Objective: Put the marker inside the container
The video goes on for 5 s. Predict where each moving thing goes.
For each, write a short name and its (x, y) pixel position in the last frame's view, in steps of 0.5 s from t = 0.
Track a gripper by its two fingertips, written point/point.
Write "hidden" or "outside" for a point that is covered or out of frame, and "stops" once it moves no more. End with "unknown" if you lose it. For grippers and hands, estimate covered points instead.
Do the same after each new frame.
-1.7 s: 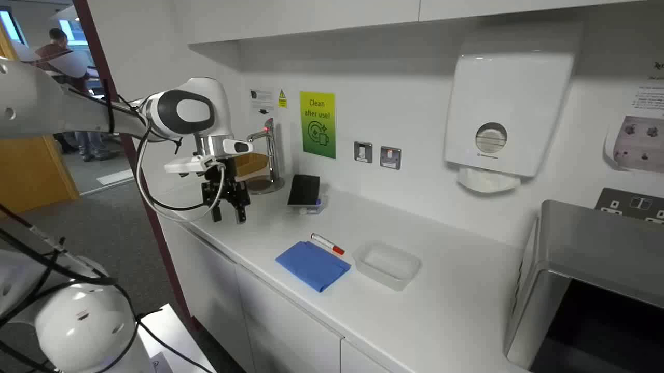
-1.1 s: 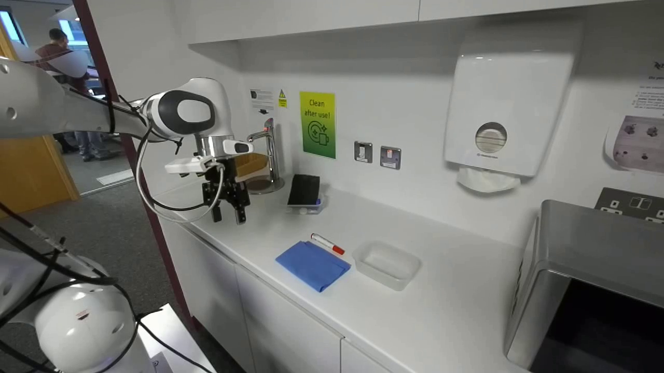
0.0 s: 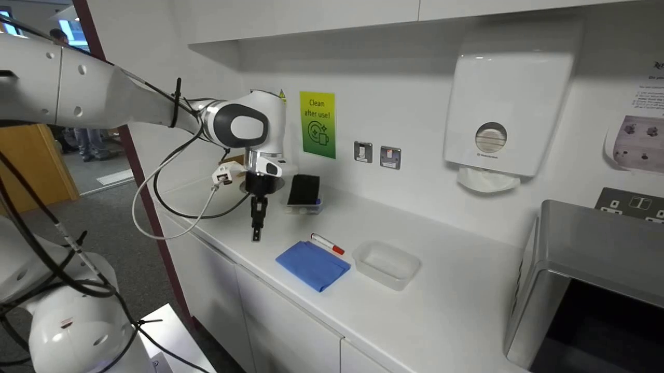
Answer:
gripper: (257, 242)/(257, 228) (268, 233)/(274, 219) (272, 234)/(282, 220) (304, 240)/(321, 225) (320, 227)/(342, 215) (316, 224)/(338, 213) (316, 224)/(338, 213) (313, 233)/(333, 224) (315, 236)/(335, 227) stops

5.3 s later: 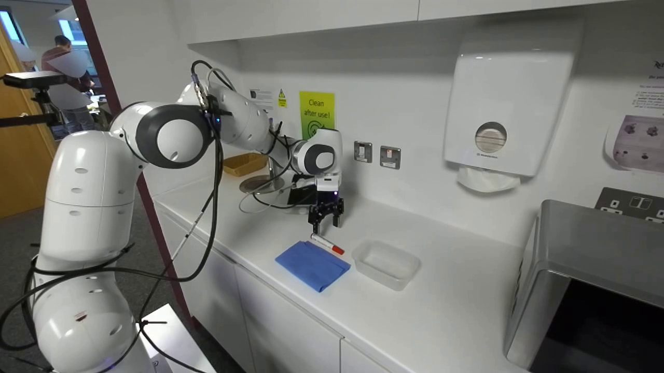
white marker with red cap: (328, 243) (328, 243) (328, 243) (328, 243) (328, 243) (329, 244) (333, 242) (338, 235) (339, 231) (343, 232) (347, 241)
gripper: (318, 235)/(335, 227) (315, 234)/(331, 226) (312, 236)/(328, 228) (310, 240)/(326, 231) (311, 240)/(323, 233) (315, 240)/(319, 238) (318, 240)/(322, 238) (323, 232)/(327, 229) (325, 228)/(329, 226) (329, 227)/(333, 225) (332, 238)/(337, 235)

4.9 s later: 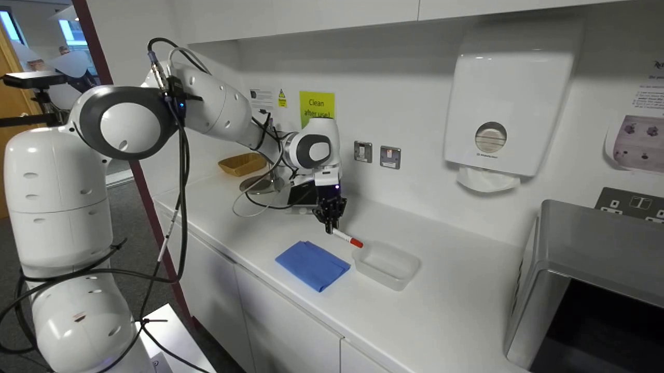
white marker with red cap: (345, 237) (350, 249) (357, 253) (377, 259) (383, 255) (389, 252) (393, 250) (391, 251) (389, 251) (387, 255) (385, 263)
gripper: (331, 234)/(335, 231) (335, 244)/(340, 242) (341, 247)/(346, 244) (362, 251)/(368, 248) (366, 249)/(372, 246) (372, 248)/(376, 244) (374, 247)/(377, 243) (371, 246)/(374, 242) (370, 247)/(373, 244) (369, 249)/(373, 245) (366, 252)/(375, 240)

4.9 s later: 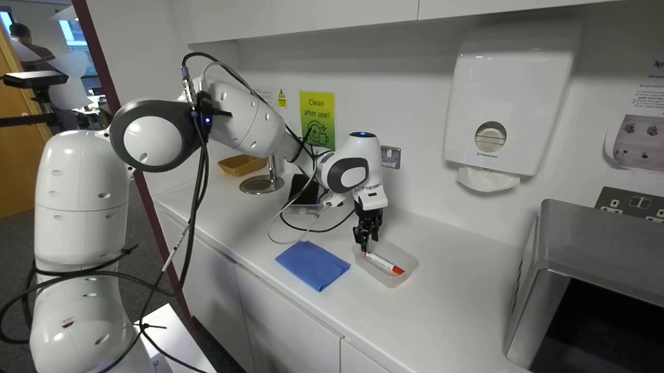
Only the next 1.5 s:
gripper: (366, 252)/(375, 241) (364, 248)/(376, 233) (358, 232)/(369, 217) (324, 215)/(336, 206)

